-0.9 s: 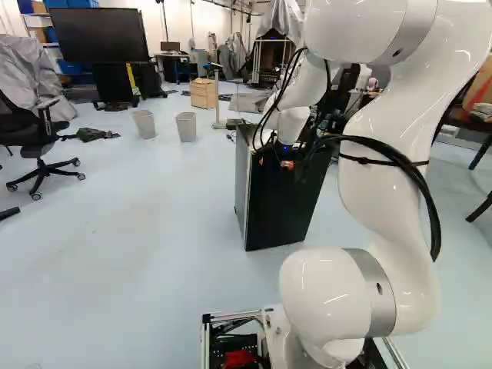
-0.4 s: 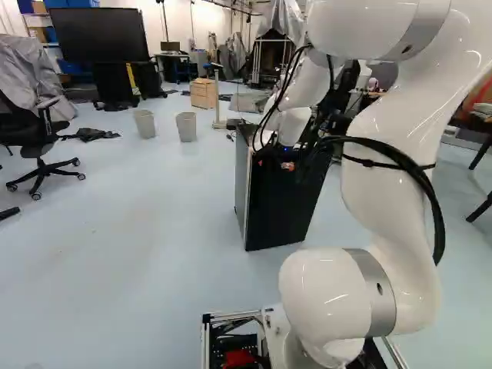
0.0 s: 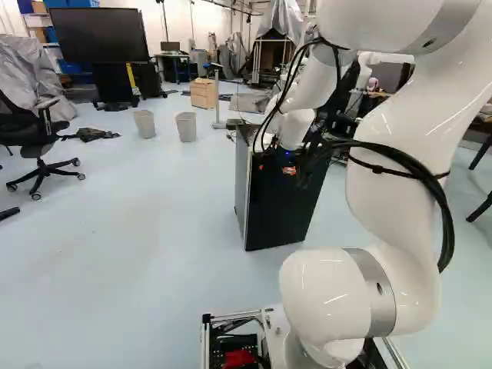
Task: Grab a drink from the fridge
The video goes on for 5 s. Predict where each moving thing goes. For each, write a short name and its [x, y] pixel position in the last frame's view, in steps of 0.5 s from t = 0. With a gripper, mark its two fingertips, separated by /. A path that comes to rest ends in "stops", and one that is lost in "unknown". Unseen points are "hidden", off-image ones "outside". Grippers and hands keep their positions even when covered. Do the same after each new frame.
robot's right gripper: [262, 168]/[290, 174] [264, 163]/[293, 168] [265, 149]/[294, 154] [267, 135]/[296, 140] [268, 132]/[296, 136] [268, 136]/[296, 140] [268, 135]/[295, 139] [267, 132]/[294, 136] stops

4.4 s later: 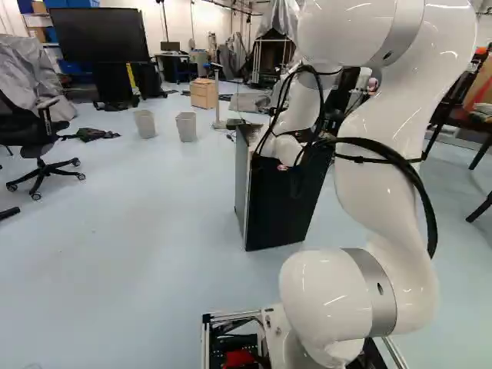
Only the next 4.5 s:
small red and white drink can: [282, 167] [282, 166] [282, 166] [282, 164] [283, 159] [283, 157] [283, 160] [284, 165] [287, 178] [291, 196]
robot's right gripper: [266, 130]/[293, 134] [266, 129]/[293, 133] [269, 129]/[289, 132] [274, 128]/[284, 129] [275, 121]/[285, 122] [276, 118]/[286, 120] [274, 120]/[285, 121] [272, 125]/[283, 126] [269, 135]/[280, 136] [266, 149]/[278, 149]

